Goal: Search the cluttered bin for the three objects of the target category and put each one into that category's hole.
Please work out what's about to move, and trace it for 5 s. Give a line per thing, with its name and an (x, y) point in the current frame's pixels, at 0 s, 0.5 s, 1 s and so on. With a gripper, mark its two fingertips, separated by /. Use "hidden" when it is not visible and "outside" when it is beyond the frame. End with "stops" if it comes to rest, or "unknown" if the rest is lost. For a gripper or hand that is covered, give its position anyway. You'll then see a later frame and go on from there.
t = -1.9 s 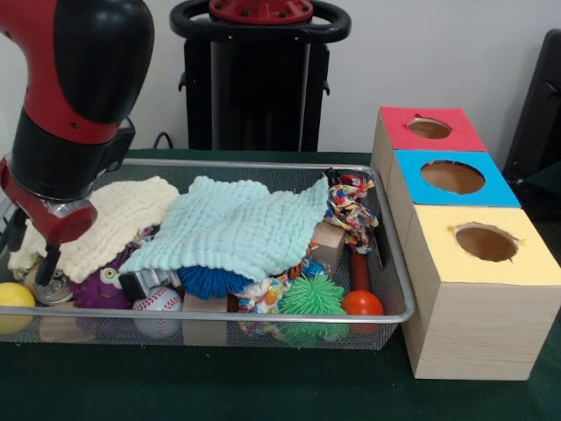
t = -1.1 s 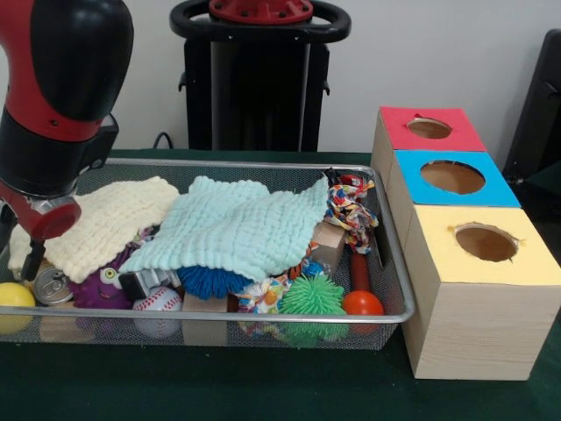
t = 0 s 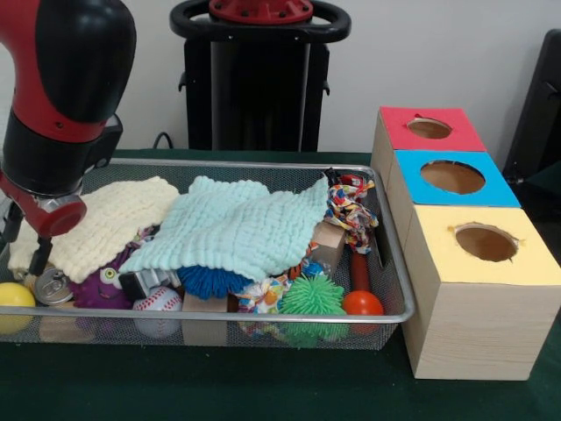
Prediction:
gripper: (27, 264)/(6, 240) (37, 266)/(15, 242) (48, 267)/(26, 243) (50, 266)/(29, 243) (53, 268)/(31, 245) (58, 281)/(35, 258) (59, 289)/(37, 267) stops

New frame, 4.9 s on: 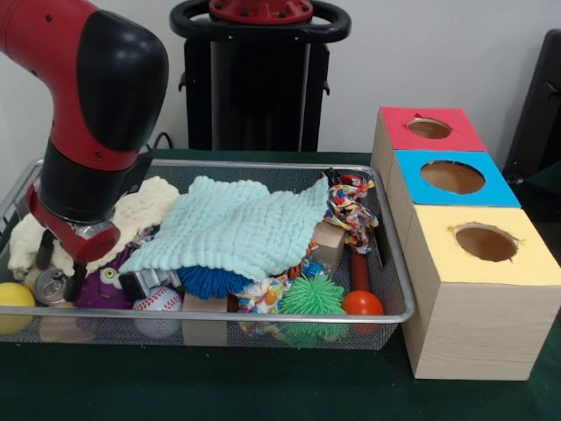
crushed metal can: (47, 283) (47, 283) (47, 281) (47, 280) (47, 280) (46, 279) (43, 277) (39, 275) stops
gripper: (61, 290)/(39, 268) (61, 291)/(39, 269) (51, 285)/(30, 263) (49, 280)/(28, 257) (47, 278)/(26, 256) (35, 276)/(15, 254) (26, 275)/(9, 254) (16, 263)/(16, 263) stops

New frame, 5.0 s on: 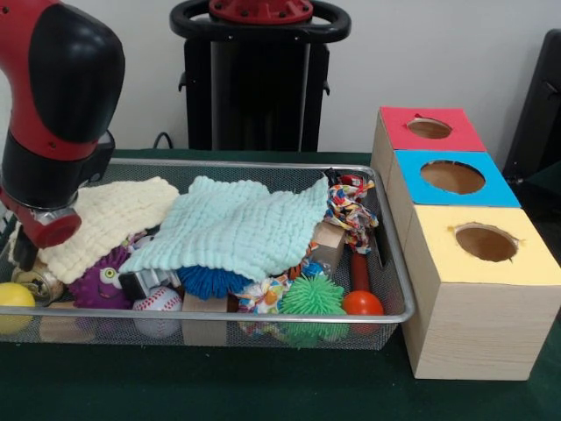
gripper: (16, 260)/(16, 260) (11, 256)/(11, 256) (24, 268)/(4, 245) (35, 269)/(15, 246) (52, 265)/(32, 242) (52, 261)/(34, 238) (53, 262)/(35, 238) (52, 263)/(34, 240) (52, 268)/(34, 244) (50, 269)/(33, 246) (47, 269)/(30, 246)

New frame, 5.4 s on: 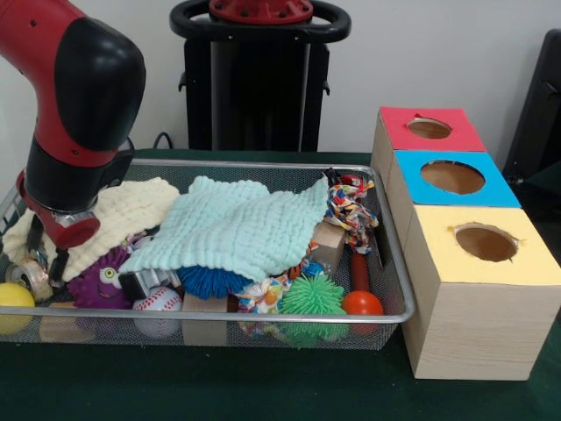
gripper: (46, 269)/(29, 246) (46, 271)/(28, 248) (44, 275)/(27, 252) (44, 281)/(26, 258) (42, 283)/(24, 259) (42, 283)/(23, 260) (41, 283)/(23, 260) (40, 282)/(23, 260) (41, 282)/(23, 260) (42, 281)/(24, 259) (44, 277)/(28, 256)

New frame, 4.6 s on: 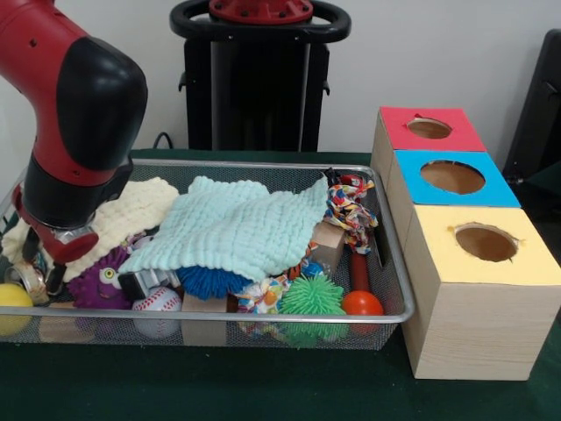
crushed metal can: (32, 279) (33, 275) (42, 278) stops
gripper: (42, 281)/(25, 258) (44, 274)/(28, 253) (29, 259)/(19, 247) (6, 240)/(6, 240) (4, 239)/(4, 239) (4, 240)/(4, 240) outside (0, 212)/(0, 212) (29, 230)/(29, 230) (62, 264)/(62, 264) (83, 291)/(83, 291)

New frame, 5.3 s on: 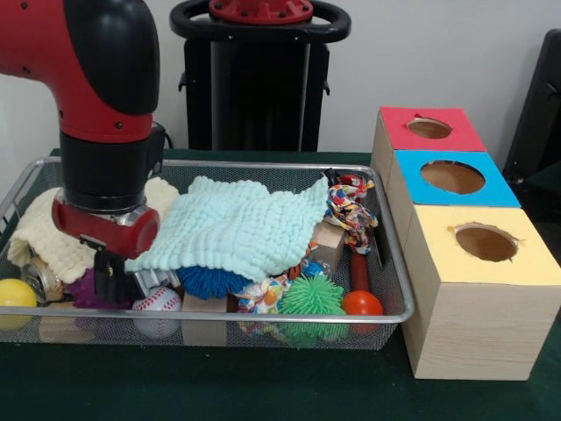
gripper: (109, 299)/(108, 299) (141, 308)/(108, 298) (138, 301)/(104, 293) (121, 298)/(88, 293) (126, 296)/(91, 294) (154, 297)/(119, 299) (138, 276)/(100, 278) (96, 243)/(58, 244) (103, 246)/(66, 247) (124, 242)/(89, 244) (125, 228)/(92, 230)

